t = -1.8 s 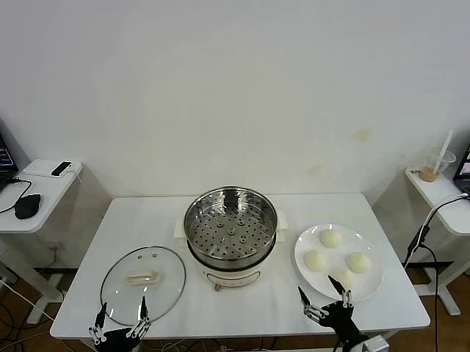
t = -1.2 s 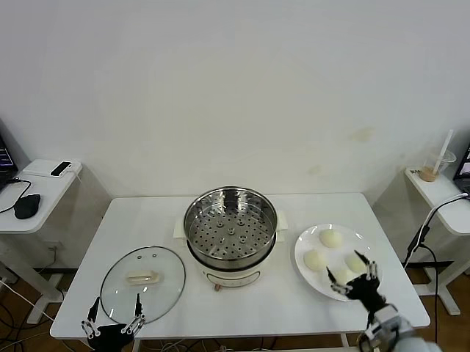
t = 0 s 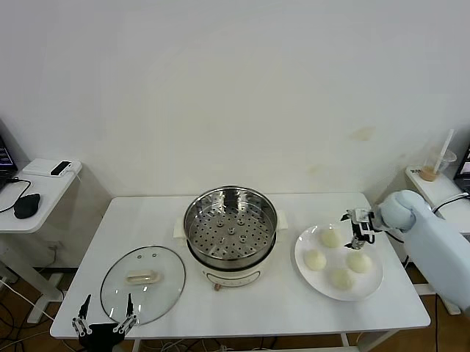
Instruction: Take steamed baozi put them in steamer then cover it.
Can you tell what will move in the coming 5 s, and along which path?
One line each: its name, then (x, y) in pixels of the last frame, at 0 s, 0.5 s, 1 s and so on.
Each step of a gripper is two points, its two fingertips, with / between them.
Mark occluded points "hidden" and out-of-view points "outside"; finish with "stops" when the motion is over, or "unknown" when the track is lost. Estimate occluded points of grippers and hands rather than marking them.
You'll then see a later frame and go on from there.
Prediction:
white baozi: (331, 238) (331, 238) (330, 237) (332, 232) (327, 213) (287, 180) (233, 191) (229, 200) (226, 207) stops
robot's left gripper: (92, 296)/(131, 295) (88, 297)/(127, 296) (88, 296)/(127, 295) (88, 297)/(127, 295) (91, 295)/(129, 294) (84, 295)/(123, 294) (77, 295)/(117, 292) (77, 295)/(117, 292) (76, 294)/(116, 291) (75, 291)/(116, 288) (71, 281)/(113, 280)
robot's right gripper: (339, 224)/(342, 248) (333, 226)/(335, 247) (330, 230)/(332, 246) (332, 223)/(334, 239) (316, 193)/(319, 210) (257, 169)/(263, 187) (223, 189)/(236, 203) (220, 198)/(235, 207) (219, 201)/(239, 211) (226, 182)/(247, 199) (291, 185)/(305, 210)

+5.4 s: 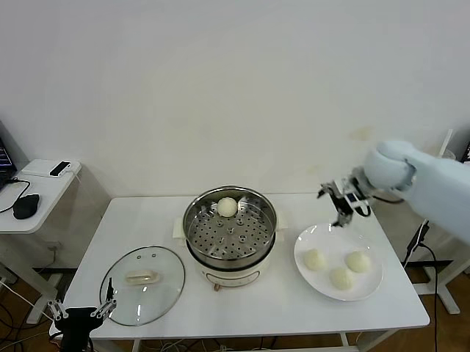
white baozi: (315, 260) (315, 260) (315, 260) (314, 258) (315, 257) (319, 235) (294, 206) (243, 203) (217, 214) (208, 221) (205, 224)
robot's left gripper: (71, 279)/(112, 279) (66, 282)/(107, 281) (62, 283)/(103, 282) (61, 283)/(103, 282) (60, 283)/(102, 282) (60, 280)/(102, 280) (57, 274)/(100, 273) (45, 272)/(90, 271) (41, 271)/(87, 269) (41, 270)/(87, 268) (44, 268)/(90, 267)
robot's right gripper: (328, 214)/(337, 241) (328, 243)/(335, 269) (317, 245)/(322, 270) (312, 248)/(316, 270) (314, 249)/(317, 266) (322, 218)/(325, 237) (281, 187)/(283, 208) (226, 199)/(227, 219) (207, 213)/(206, 232) (207, 210)/(207, 235) (228, 190)/(233, 216)

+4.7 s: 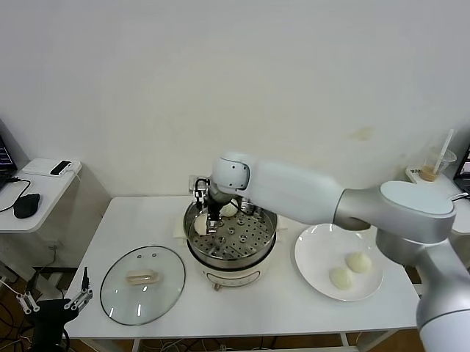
white baozi: (342, 278) (342, 278) (342, 278) (342, 278) (342, 278) (342, 277) (342, 275) (347, 268) (336, 227) (283, 194) (234, 216)
robot's left gripper: (41, 269)/(87, 268) (47, 268)/(92, 267) (55, 270)/(99, 270) (59, 274)/(102, 274) (58, 275)/(101, 276) (56, 277)/(99, 277) (56, 276)/(100, 276) (59, 275)/(102, 276) (58, 274)/(101, 275) (50, 275)/(94, 276) (41, 275)/(87, 275)
robot's right gripper: (209, 205)/(211, 230) (251, 191)/(259, 217) (317, 216)/(327, 243) (356, 255)/(365, 283) (356, 266)/(363, 293) (341, 263)/(347, 290) (341, 268)/(345, 286) (347, 256)/(351, 274) (327, 211)/(331, 229) (271, 186)/(277, 205) (225, 213)/(236, 231)

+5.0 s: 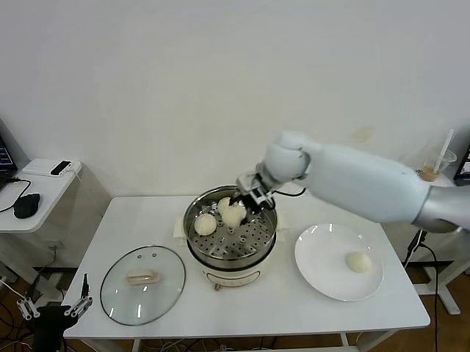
white baozi: (234, 216) (222, 238) (223, 243) (223, 247) stops
white baozi: (358, 262) (358, 262) (358, 262) (358, 262) (358, 262) (358, 262) (358, 262) (358, 262) (358, 255) (357, 247) (342, 238)
robot's left gripper: (41, 275)/(87, 275) (39, 277)/(85, 275) (39, 276)/(85, 274) (39, 274)/(85, 273) (45, 270)/(90, 270) (52, 269)/(97, 271) stops
robot's right gripper: (225, 213)/(236, 231) (217, 232)/(232, 246) (215, 241)/(233, 253) (219, 224)/(241, 242) (264, 194)/(279, 219) (331, 213)/(340, 239) (361, 242)/(369, 268) (362, 247)/(368, 272) (356, 250)/(361, 273) (356, 248)/(360, 265) (339, 211)/(343, 229)

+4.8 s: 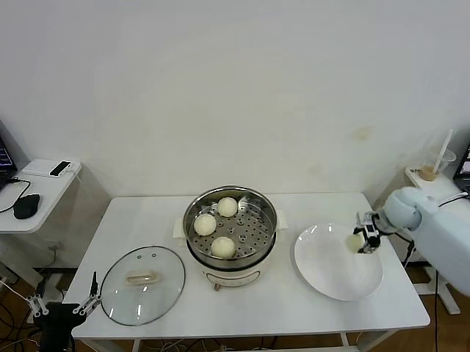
white baozi: (357, 242) (319, 233) (281, 224) (243, 215) (245, 220) stops
robot's left gripper: (52, 272)/(96, 272) (54, 270)/(98, 271) (53, 270)/(97, 270) (51, 270)/(95, 270) (51, 268)/(95, 268) (51, 268)/(95, 268) (51, 268)/(96, 267) (57, 267)/(100, 265) (65, 271)/(103, 278) (108, 273)/(124, 289) (128, 270)/(137, 287)
robot's right gripper: (352, 230)/(355, 247) (307, 184)/(310, 203) (261, 191)/(264, 210) (244, 208)/(245, 226) (246, 212)/(246, 230) (245, 201)/(245, 226) (243, 181)/(237, 207) (260, 163)/(241, 186) (333, 185)/(303, 198) (386, 218)/(352, 223) (406, 237)/(370, 240)

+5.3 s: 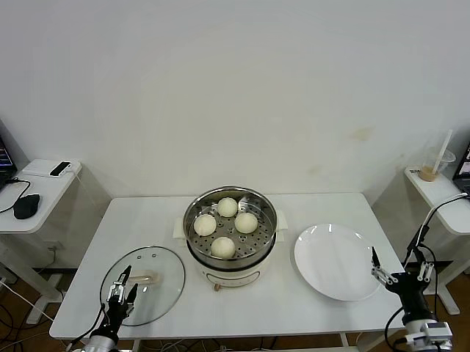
glass lid with cream handle: (143, 285) (143, 285) (143, 284) (138, 283) (120, 278) (100, 255) (130, 232) (172, 221) (214, 220) (230, 221) (230, 223)
robot's left gripper: (131, 267)/(138, 285) (133, 257)/(139, 274) (137, 250)/(141, 264) (137, 258)/(138, 261) (119, 254)/(120, 255) (90, 228)/(92, 230) (122, 203)/(123, 205) (171, 191)/(172, 193) (216, 188)/(216, 190) (228, 193)/(228, 195) (229, 196)/(229, 198)
robot's right gripper: (414, 244)/(376, 246) (418, 252)/(380, 254) (416, 256)/(379, 258) (411, 256)/(374, 258) (403, 253)/(367, 256) (392, 253)/(357, 257) (382, 254)/(348, 260) (371, 260)/(338, 266) (364, 263)/(333, 270) (361, 264)/(329, 271) (358, 265)/(327, 272)

